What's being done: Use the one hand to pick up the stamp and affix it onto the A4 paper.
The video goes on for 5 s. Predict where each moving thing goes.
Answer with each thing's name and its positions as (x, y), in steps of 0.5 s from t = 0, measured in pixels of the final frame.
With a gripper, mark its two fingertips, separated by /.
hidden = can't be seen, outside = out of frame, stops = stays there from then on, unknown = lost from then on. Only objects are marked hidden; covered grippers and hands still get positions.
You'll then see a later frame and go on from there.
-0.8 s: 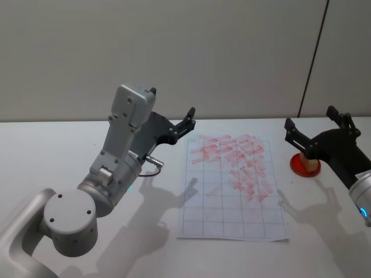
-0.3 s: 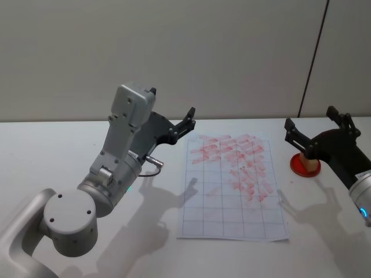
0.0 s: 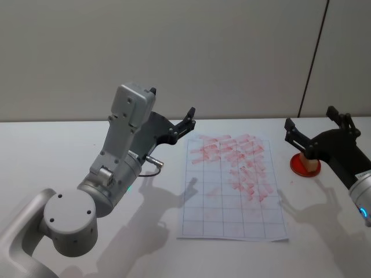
wooden stamp: (308, 160) (308, 160) (308, 160) (308, 160) (308, 160) (308, 160) (308, 160) (309, 160) (310, 160) (302, 158) (281, 155)
robot's right gripper: (288, 124)/(327, 112) (288, 125)/(327, 113) (286, 135)/(324, 125) (293, 147)/(329, 140) (296, 152)/(330, 146) (293, 156)/(326, 150) (298, 157)/(317, 153) (305, 158)/(313, 156) (307, 160)/(314, 159) (305, 148)/(312, 146) (286, 130)/(293, 128)

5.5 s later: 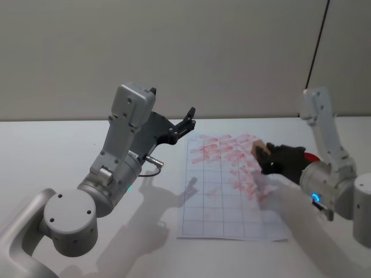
wooden stamp: (261, 151) (244, 175) (239, 187) (238, 190) (238, 191) (239, 189) (242, 167) (259, 144) (283, 140) (302, 145) (304, 154)
robot's right gripper: (257, 153)/(265, 150) (239, 176)/(246, 173) (235, 190)/(242, 187) (235, 193)/(242, 190) (236, 195)/(243, 192) (237, 194)/(243, 191) (238, 169)/(245, 165) (255, 142)/(262, 139) (285, 141)/(293, 139) (300, 145)/(307, 143) (300, 151)/(307, 150)

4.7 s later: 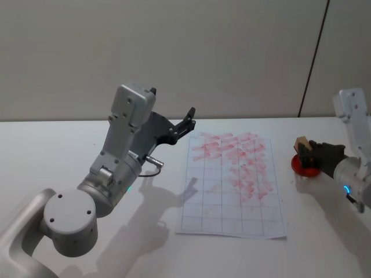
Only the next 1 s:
wooden stamp: (304, 148) (305, 158) (305, 159)
robot's right gripper: (300, 147)/(308, 146) (298, 153)/(308, 151) (290, 148)/(316, 142)

